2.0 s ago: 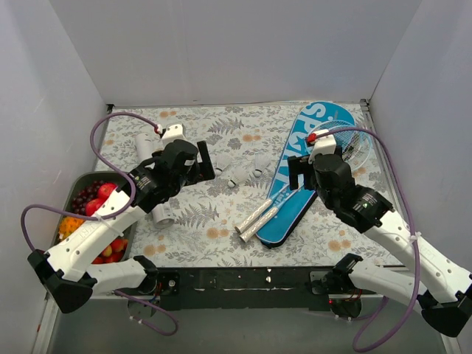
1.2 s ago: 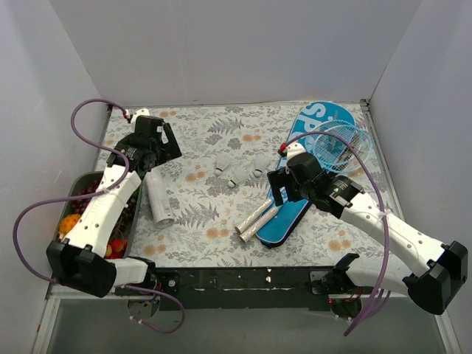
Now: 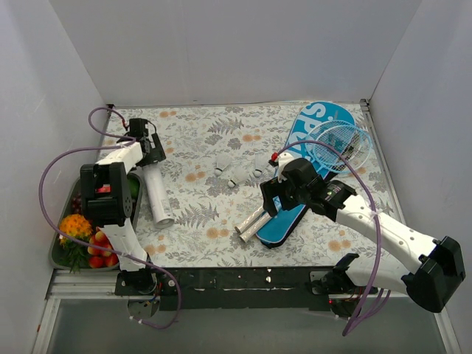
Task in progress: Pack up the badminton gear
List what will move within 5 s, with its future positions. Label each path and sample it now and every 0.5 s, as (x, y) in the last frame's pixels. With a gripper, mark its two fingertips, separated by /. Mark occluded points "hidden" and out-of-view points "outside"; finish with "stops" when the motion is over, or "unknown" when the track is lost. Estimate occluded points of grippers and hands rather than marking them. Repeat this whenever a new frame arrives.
white shuttlecock tube: (154, 181) (163, 180) (172, 179) (195, 194) (205, 205) (206, 212) (208, 215) (207, 217) (204, 221) stops
robot's left gripper: (135, 169)/(158, 161) (145, 167)/(155, 163) (173, 153)/(184, 153) (213, 160)/(222, 166) (225, 201)/(230, 211) (226, 206)/(228, 218) (225, 204)/(230, 218) (223, 200)/(228, 216) (222, 207)/(227, 222) stops
robot's right gripper: (264, 206)/(285, 195) (264, 207)/(284, 196) (269, 206)/(290, 195) (270, 194)/(289, 178) (266, 201)/(278, 179) (259, 196)/(267, 172) (255, 188)/(263, 165) (249, 191)/(258, 173) (243, 191)/(248, 176) (240, 199)/(242, 190) (240, 194)/(240, 194)

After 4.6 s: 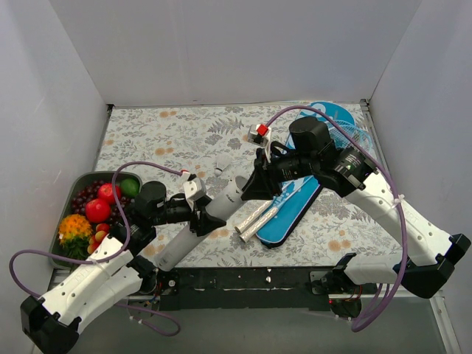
robot's right gripper: (240, 196)/(241, 192) (241, 194)/(241, 194) (250, 183)/(250, 183) (285, 174)/(285, 174) (328, 204)/(328, 204) (325, 213)/(325, 213) (319, 197)/(326, 199) (284, 153)/(295, 151) (263, 147)/(273, 143) (257, 157)/(264, 153) (260, 161)/(261, 160)

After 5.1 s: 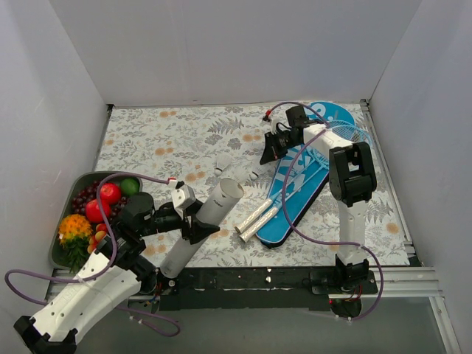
white shuttlecock: (259, 169) (267, 149) (261, 147) (271, 155) (256, 170) (242, 180) (236, 187) hidden hidden hidden hidden
robot's right gripper: (260, 163)/(260, 163) (263, 148)/(263, 148) (260, 146)/(260, 146) (277, 155)/(277, 155) (260, 168)/(260, 168) (244, 181)/(244, 181) (227, 200)/(227, 200) (221, 213)/(221, 212) (237, 181)/(240, 171) (251, 139)/(260, 135) (249, 156)/(258, 154)

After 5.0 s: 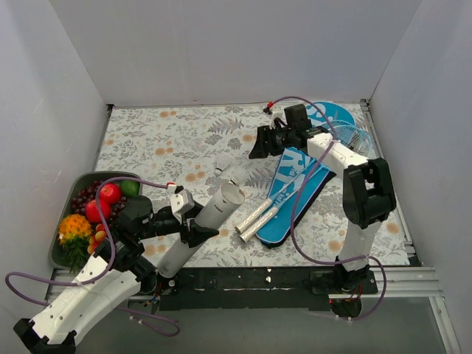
white shuttlecock: (237, 178) (238, 177) (238, 177) (244, 172) (255, 165) (256, 174) (240, 186) (235, 187) hidden hidden hidden
robot's right gripper: (249, 157)/(258, 154) (242, 168)/(249, 166) (236, 177)/(236, 177) (241, 162)/(241, 162) (261, 143)/(261, 143) (258, 177)/(258, 177) (240, 192)/(240, 192) (225, 203)/(225, 203) (221, 215)/(221, 214) (227, 196)/(229, 187) (249, 149)/(256, 138)

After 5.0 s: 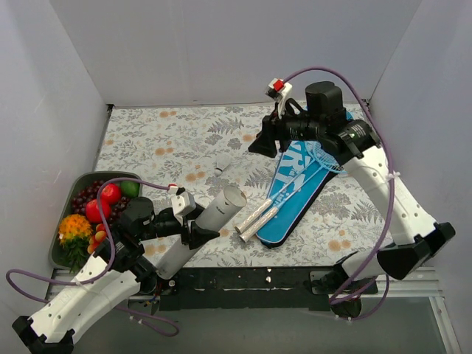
white shuttlecock: (222, 164) (222, 164) (222, 164) (222, 166) (222, 170) (239, 169) (255, 154) (250, 173) (240, 190) hidden hidden
robot's right gripper: (248, 147)/(256, 137) (239, 143)/(248, 138) (230, 148)/(238, 144) (223, 156)/(230, 153) (221, 168)/(221, 168) (235, 166)/(235, 166) (254, 154)/(254, 154) (249, 176)/(249, 176) (238, 196)/(238, 196) (224, 211)/(224, 211) (222, 211)/(221, 205)

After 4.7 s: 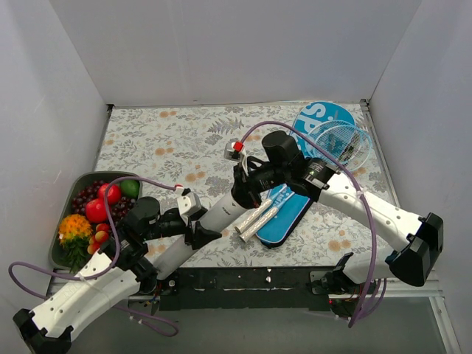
robot's right gripper: (222, 211)/(222, 211) (225, 210)/(225, 202) (248, 183)/(255, 171) (277, 165)/(292, 161) (313, 193)/(328, 195) (319, 207)/(329, 211) (319, 212)/(327, 215) (322, 213)/(323, 213) (322, 210)/(322, 210) (308, 163)/(308, 163) (274, 161)/(274, 161)

